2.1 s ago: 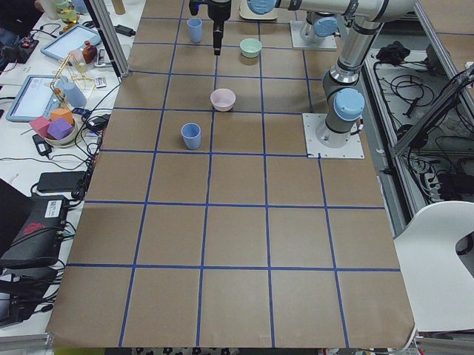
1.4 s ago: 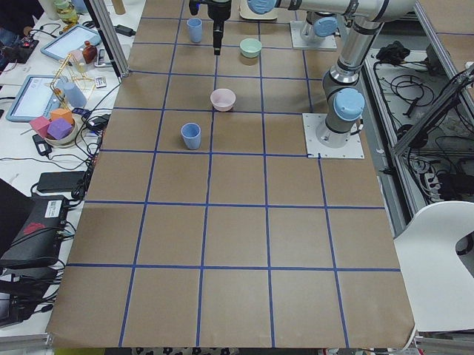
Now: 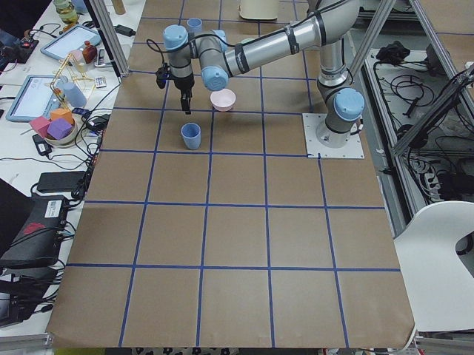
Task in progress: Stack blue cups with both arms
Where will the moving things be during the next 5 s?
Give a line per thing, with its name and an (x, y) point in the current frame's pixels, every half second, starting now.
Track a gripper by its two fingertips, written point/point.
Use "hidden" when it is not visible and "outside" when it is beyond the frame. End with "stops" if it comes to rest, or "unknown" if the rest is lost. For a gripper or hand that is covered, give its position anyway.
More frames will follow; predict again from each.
blue cup: (191, 136) (191, 136) (190, 116) (189, 93) (195, 76) (211, 67) (214, 65) stops
right gripper: (187, 115)/(187, 110) (191, 131)/(192, 125) (191, 111)/(191, 107) (190, 88)/(190, 84) (195, 70)/(195, 67) (210, 60)/(210, 58) (211, 59)/(211, 56) (207, 59)/(207, 56) (212, 52)/(212, 48) (216, 46)/(216, 42) (218, 49)/(218, 46)

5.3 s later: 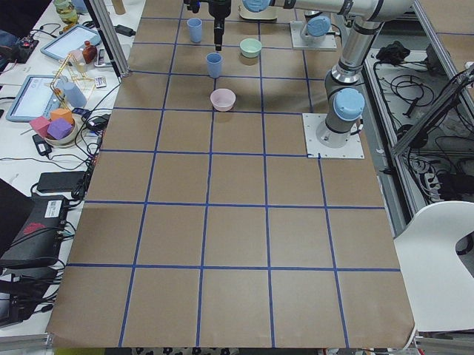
blue cup: (195, 30) (195, 30) (195, 30) (195, 28) (195, 25) (200, 33) (205, 40) (208, 44) (211, 47) (212, 50) (213, 54)
left gripper: (190, 10)/(190, 7) (192, 16)/(192, 13) (193, 22)/(193, 19) (194, 21)/(194, 19) (195, 19)/(195, 17) (201, 27)/(201, 24) (206, 34)/(206, 32) (209, 38)/(209, 36) (211, 41)/(211, 39) stops

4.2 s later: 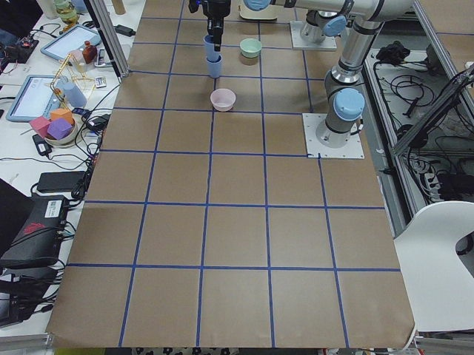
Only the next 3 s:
blue cup: (212, 48) (212, 52) (213, 55) stops

